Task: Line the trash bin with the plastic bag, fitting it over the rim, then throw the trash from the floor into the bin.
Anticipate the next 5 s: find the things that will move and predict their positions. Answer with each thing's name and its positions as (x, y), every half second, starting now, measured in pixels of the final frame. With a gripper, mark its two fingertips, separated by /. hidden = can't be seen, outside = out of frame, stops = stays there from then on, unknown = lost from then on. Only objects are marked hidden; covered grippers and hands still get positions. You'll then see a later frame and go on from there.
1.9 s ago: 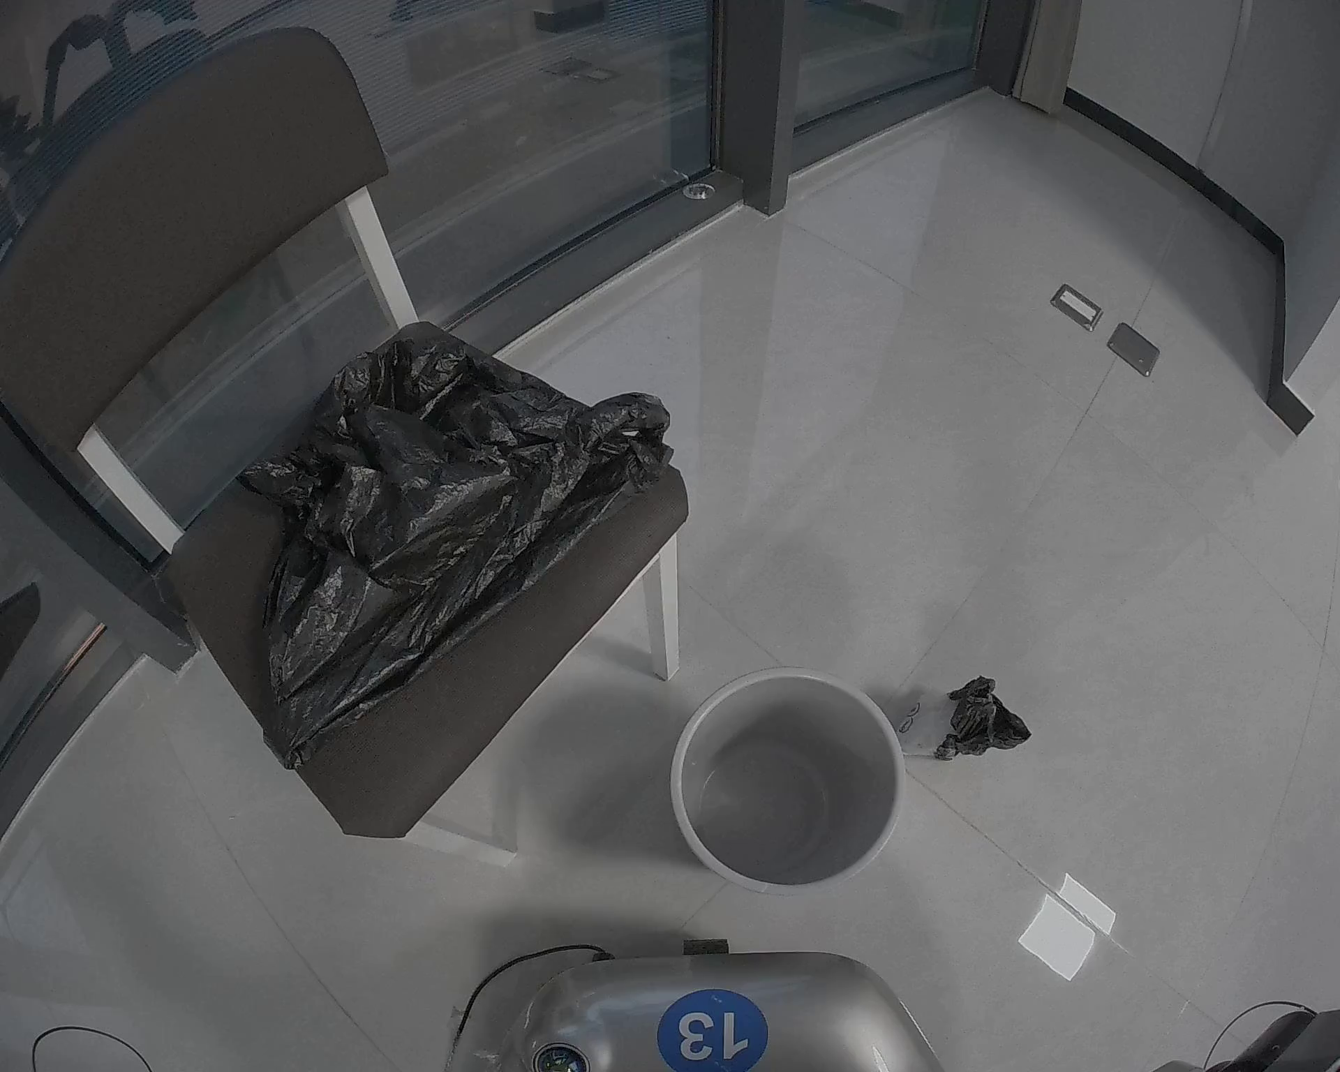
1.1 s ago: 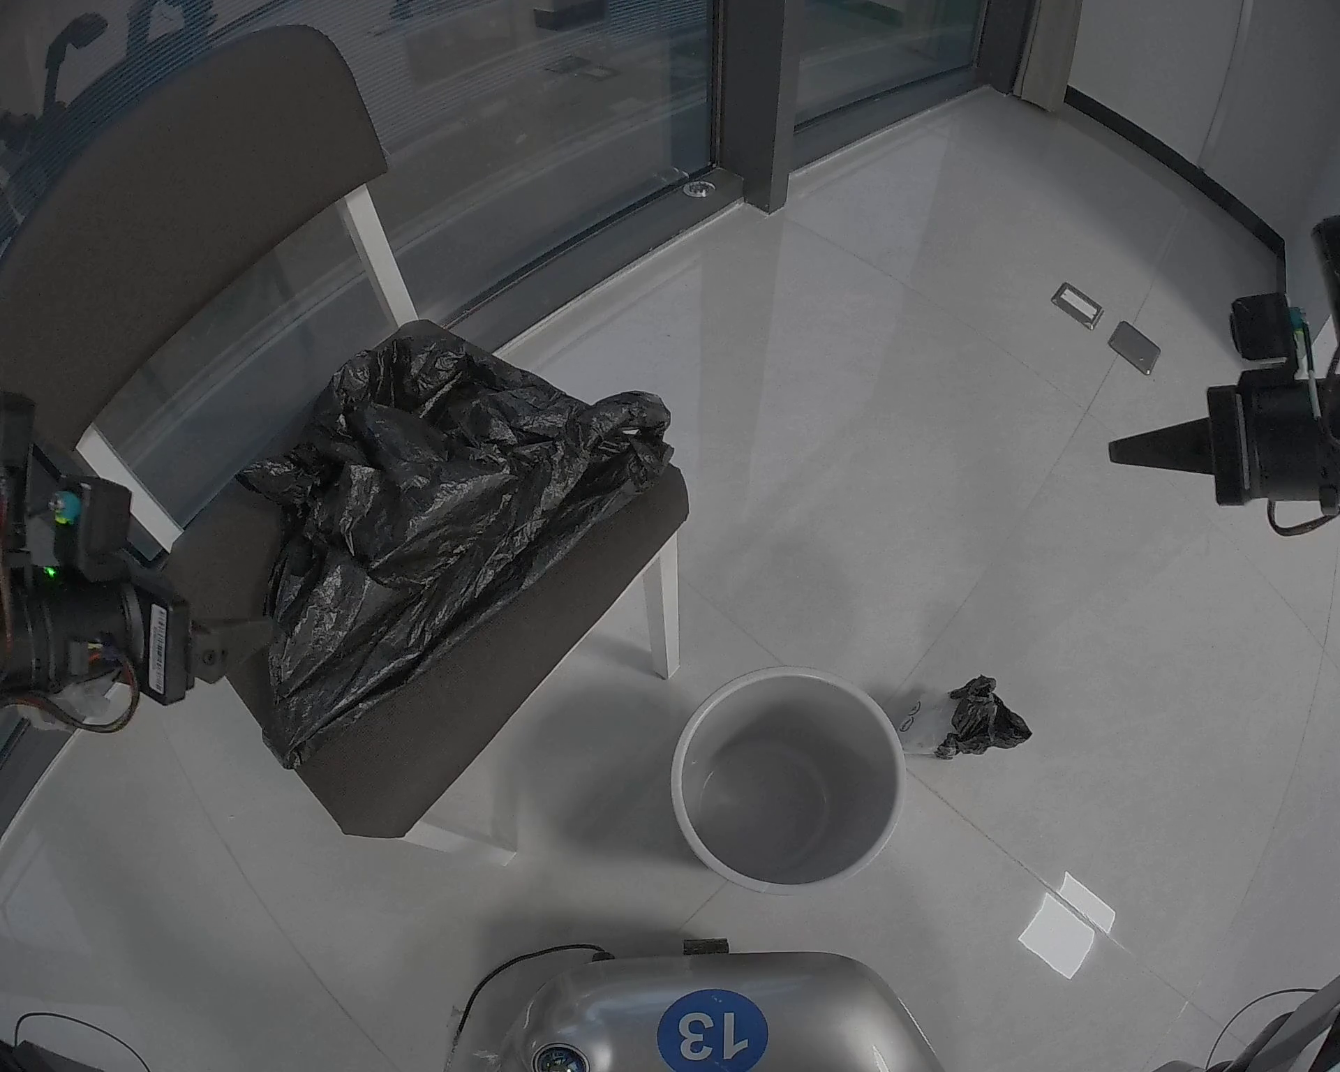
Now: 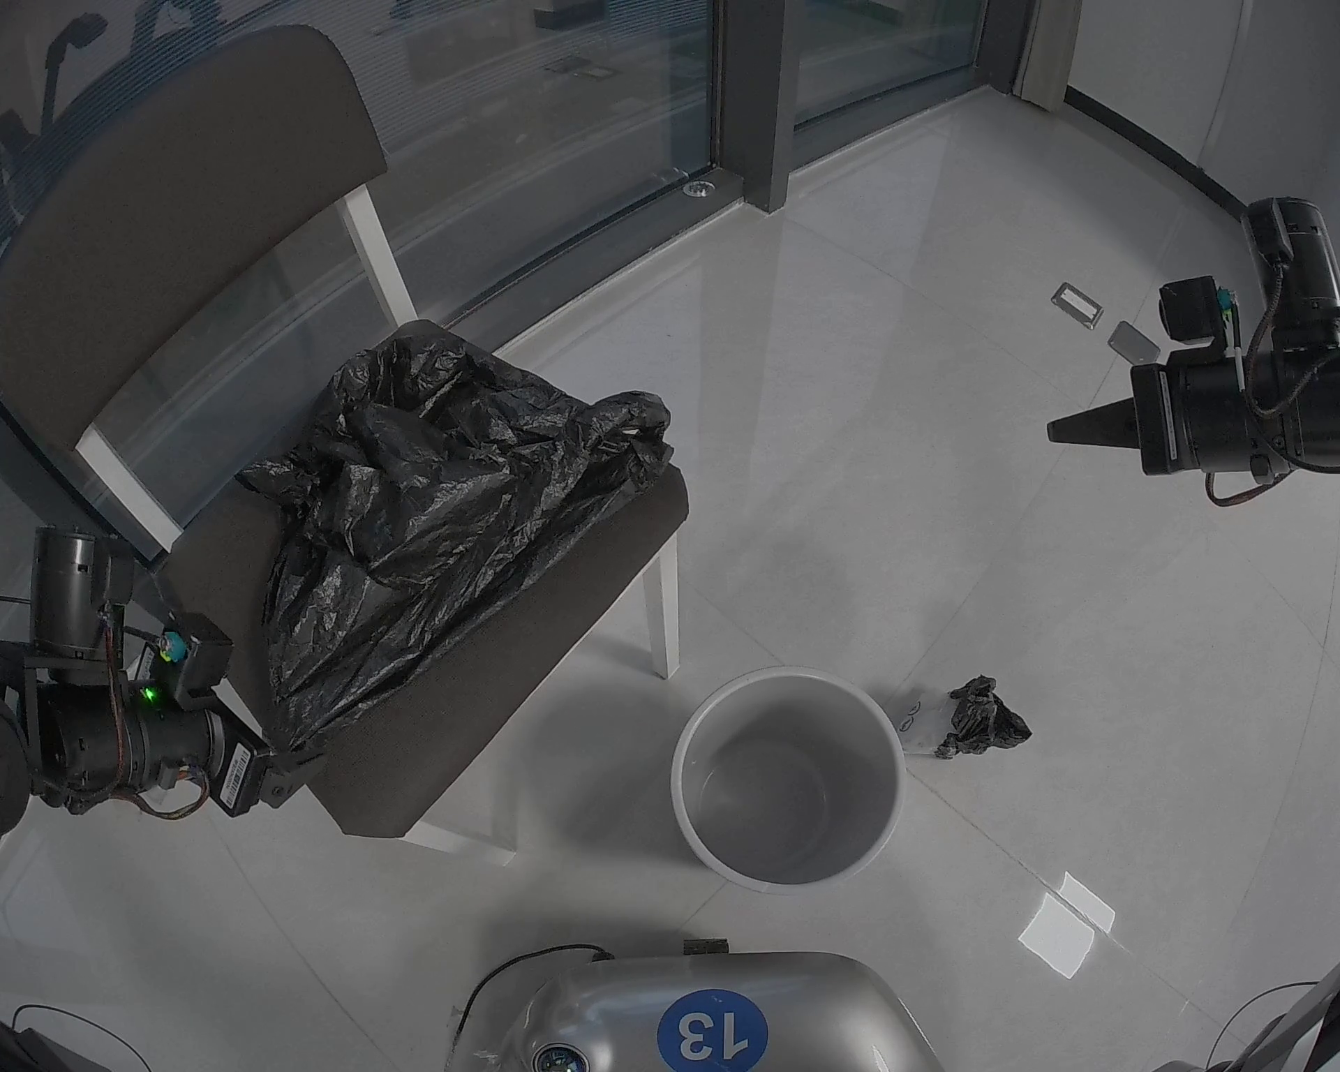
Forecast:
left gripper: (320, 750)/(322, 764) (327, 739)/(318, 768) (328, 734)/(318, 765) (329, 726)/(320, 759) (324, 703)/(319, 734) (318, 695)/(315, 719) (313, 692)/(312, 707) (311, 688)/(311, 696) stops
right gripper: (1047, 433)/(1047, 425) (1038, 438)/(1038, 429) (1037, 436)/(1037, 427) (1038, 432)/(1038, 424) (1042, 428)/(1042, 420) (1029, 412)/(1029, 405) (1013, 394)/(1013, 387) (948, 382)/(948, 375) (806, 389)/(806, 382) (693, 444)/(693, 438) (663, 507)/(663, 501)

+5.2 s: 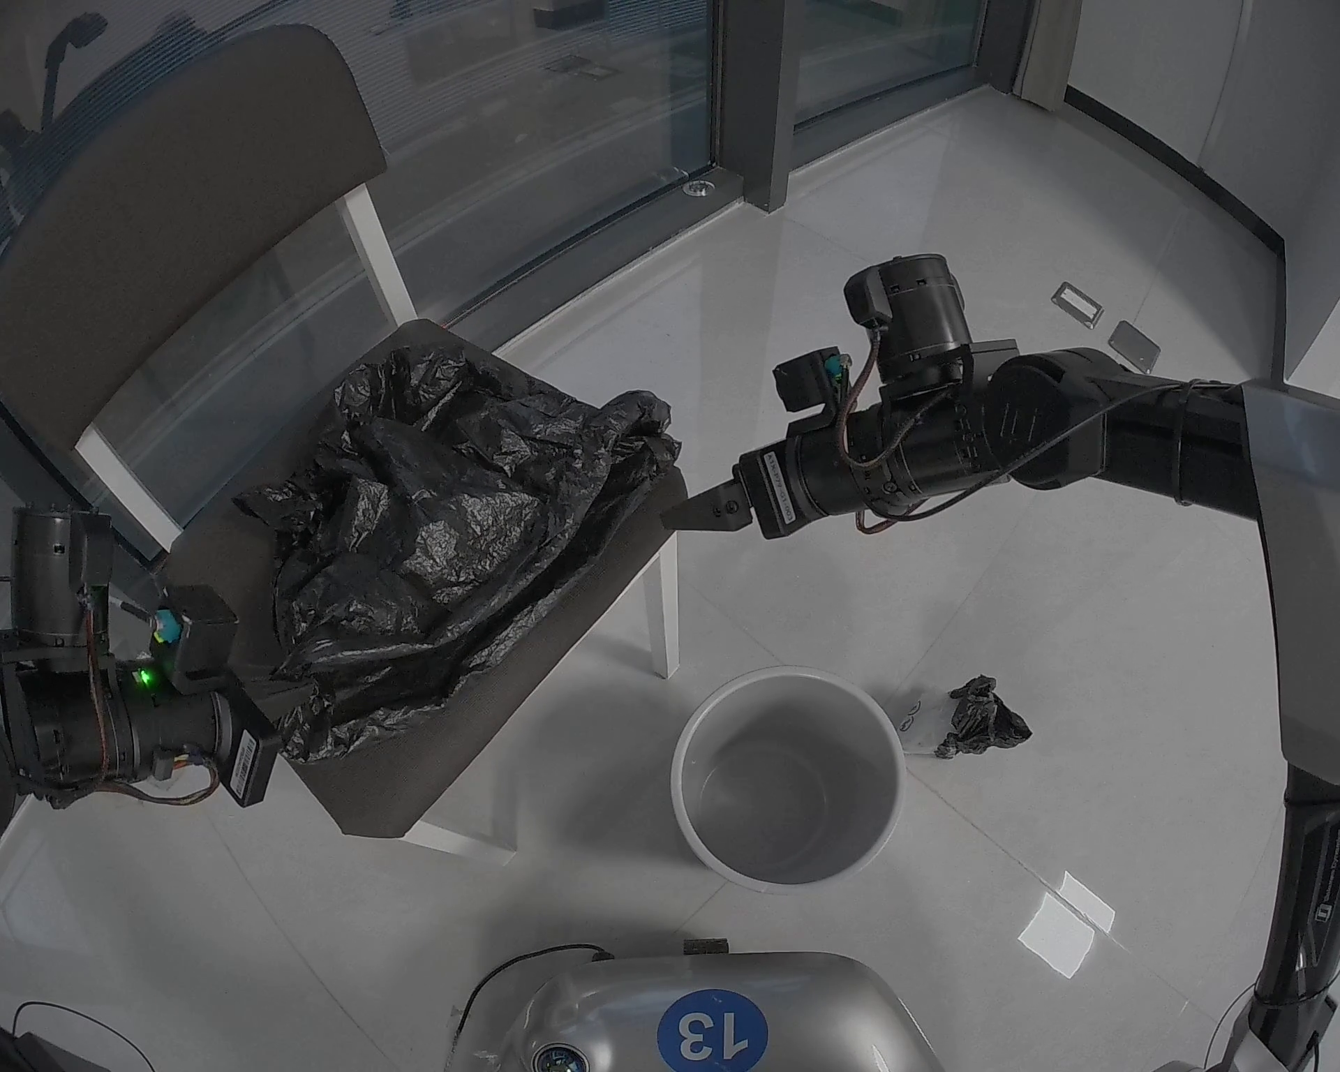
black plastic bag: (444, 536) (444, 563) (446, 569) (446, 569) (450, 569) (454, 568) (456, 568) (456, 569) stops
left gripper: (318, 687)/(318, 695) (316, 703)/(316, 712) (320, 706)/(320, 714) (318, 703)/(318, 712) (332, 698)/(332, 706) (346, 692)/(346, 701) (352, 692)/(352, 700) (348, 700)/(348, 708) (336, 709)/(336, 717) (324, 713)/(324, 721) (320, 714)/(320, 723)
right gripper: (660, 521)/(660, 515) (664, 542)/(664, 536) (660, 590)/(660, 584) (708, 609)/(706, 603) (704, 524)/(733, 486) (700, 439)/(760, 369) (713, 403)/(773, 334) (752, 440)/(764, 422) (773, 450)/(775, 442) (787, 443)/(789, 435) (825, 449)/(826, 440)

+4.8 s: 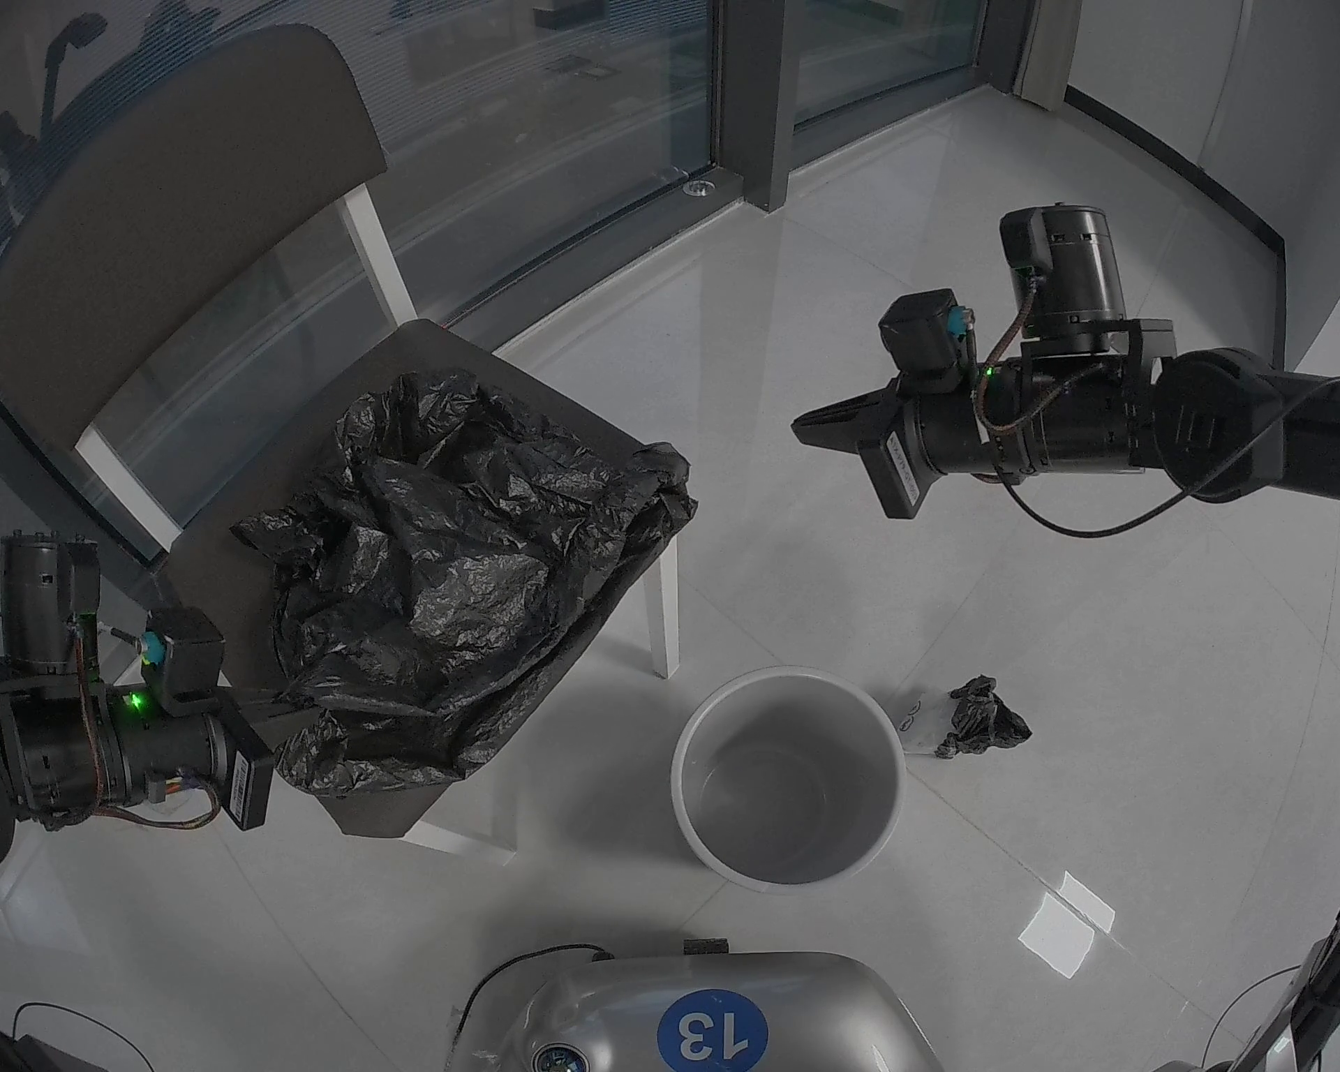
black plastic bag: (452, 576) (454, 582) (452, 586) (456, 590) (465, 616) (473, 601) (513, 544) (525, 489) (526, 480) (507, 473) (545, 502)
left gripper: (320, 712)/(320, 720) (320, 718)/(320, 726) (308, 716)/(308, 724) (301, 722)/(301, 731) (291, 731)/(291, 739) (299, 637)/(299, 645) (341, 482)/(341, 492) (366, 370)/(366, 380) (371, 324)/(371, 335) (362, 329)/(362, 339) (383, 391)/(383, 402)
right gripper: (794, 429)/(796, 421) (871, 480)/(871, 469) (900, 480)/(900, 469) (781, 427)/(781, 417) (693, 511)/(760, 404) (680, 557)/(741, 446) (670, 599)/(727, 480) (654, 655)/(702, 527) (645, 649)/(693, 530) (628, 614)/(641, 592) (694, 591)/(701, 577)

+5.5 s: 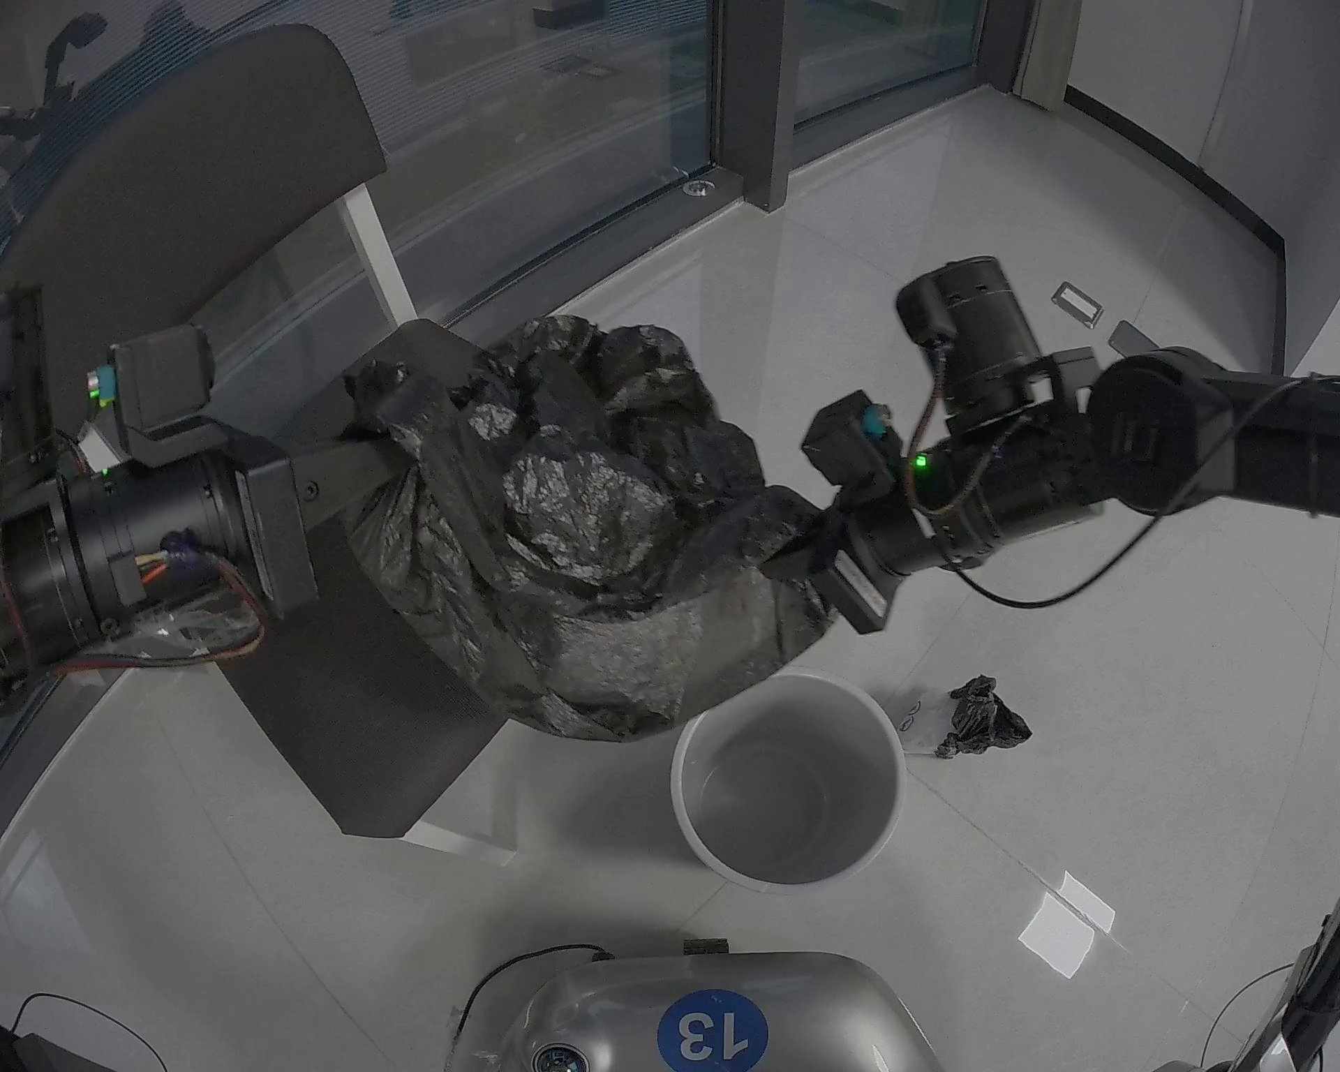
black plastic bag: (584, 532) (737, 604) (834, 657) (894, 697) (899, 753) (904, 809) (847, 824) (795, 829) (771, 834) (747, 840) (770, 829)
left gripper: (404, 454)/(404, 465) (539, 604)/(539, 613) (633, 695)/(633, 704) (701, 748)/(701, 756) (703, 787)/(703, 796) (705, 827)/(705, 836) (677, 843)/(677, 851) (659, 847)/(659, 855) (668, 843)/(668, 851) (676, 840)/(676, 848) (696, 811)/(696, 820)
right gripper: (760, 569)/(762, 561) (938, 659)/(939, 651) (1033, 705)/(1033, 696) (1072, 720)/(1072, 712) (1070, 775)/(1070, 766) (1068, 829)/(1068, 820) (990, 837)/(990, 829) (916, 835)/(916, 827) (878, 835)/(878, 827) (840, 835)/(840, 827) (864, 811)/(864, 803)

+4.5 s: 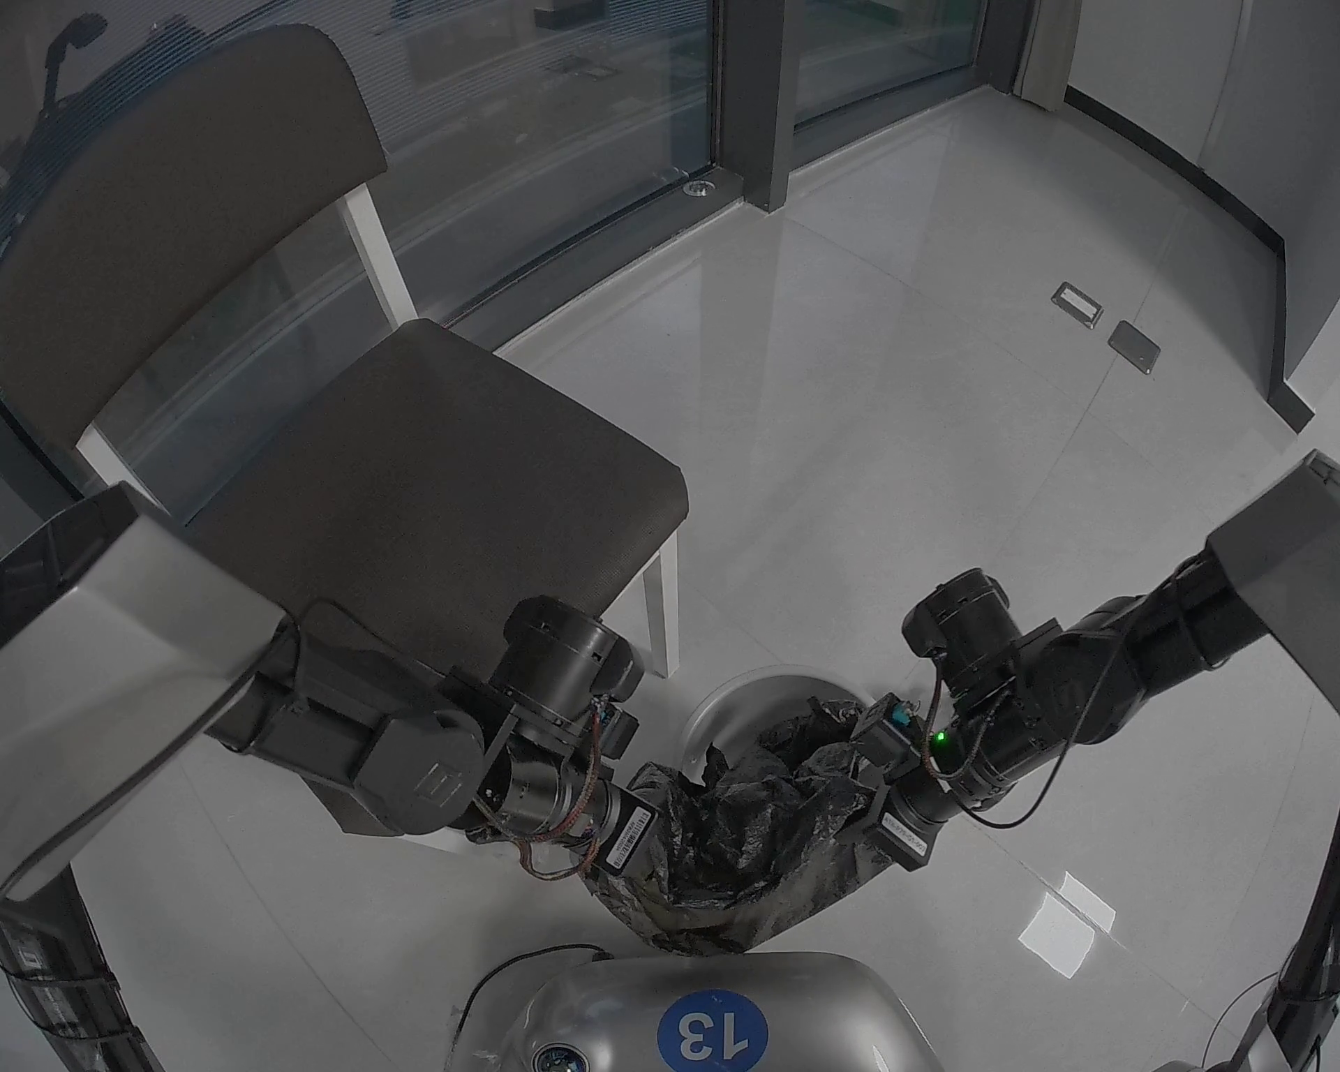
black plastic bag: (747, 840) (770, 829) (785, 821) (796, 815) (800, 812) (801, 811) (794, 810) (781, 817) stops
left gripper: (676, 840)/(676, 848) (696, 811)/(696, 820) (706, 804)/(706, 812) (710, 810)/(710, 818) (720, 794)/(715, 813) (735, 762)/(720, 799) (734, 737)/(712, 788) (726, 730)/(701, 785) (747, 725)/(722, 780) (774, 711)/(749, 765) (790, 700)/(765, 755)
right gripper: (840, 835)/(840, 827) (864, 811)/(864, 803) (885, 798)/(884, 790) (905, 792)/(903, 783) (910, 791)/(911, 770) (904, 794)/(911, 751) (894, 789)/(912, 727) (866, 792)/(898, 718) (828, 823)/(864, 741) (808, 840)/(840, 757) (791, 830)/(818, 751)

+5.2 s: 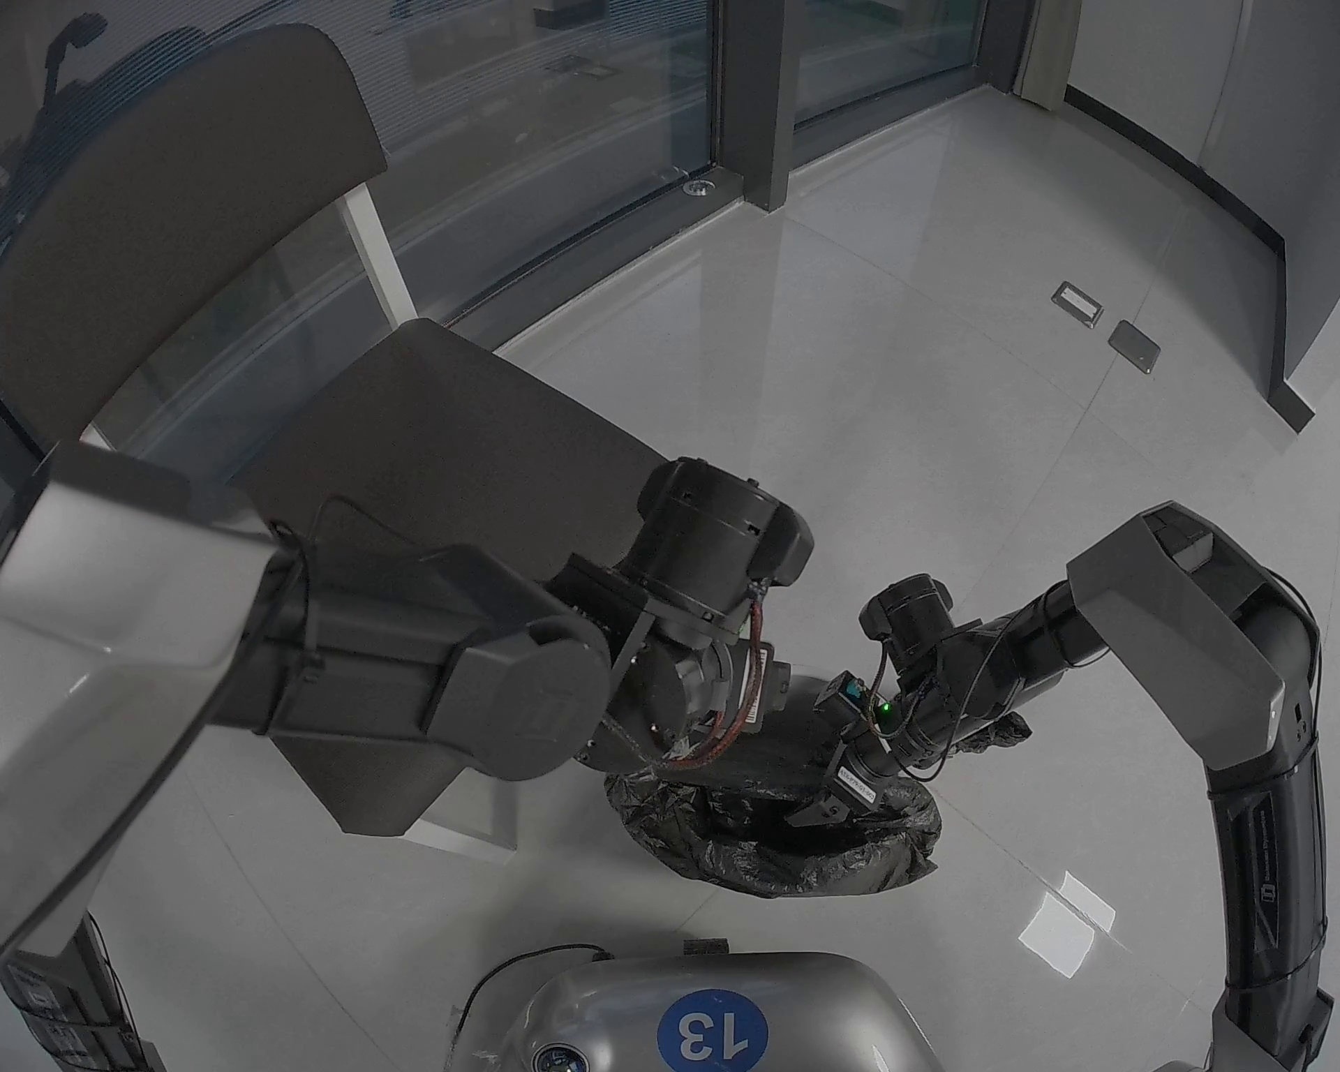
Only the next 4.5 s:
black plastic bag: (777, 819) (779, 808) (784, 776) stops
left gripper: (796, 695)/(770, 750) (814, 701)/(789, 756) (830, 712)/(804, 767) (845, 725)/(816, 779) (854, 732)/(823, 787) (863, 741)/(830, 798) (716, 644)/(696, 699) (637, 598)/(623, 650) (630, 550)/(616, 605) (619, 514)/(606, 570)
right gripper: (785, 821)/(808, 743) (789, 762)/(794, 752) (821, 662)/(823, 654) (831, 646)/(835, 621) (873, 677)/(888, 625) (962, 727)/(1000, 669) (1049, 754)/(1085, 703) (1059, 739)/(1115, 676) (1022, 742)/(1077, 688) (982, 726)/(1029, 682)

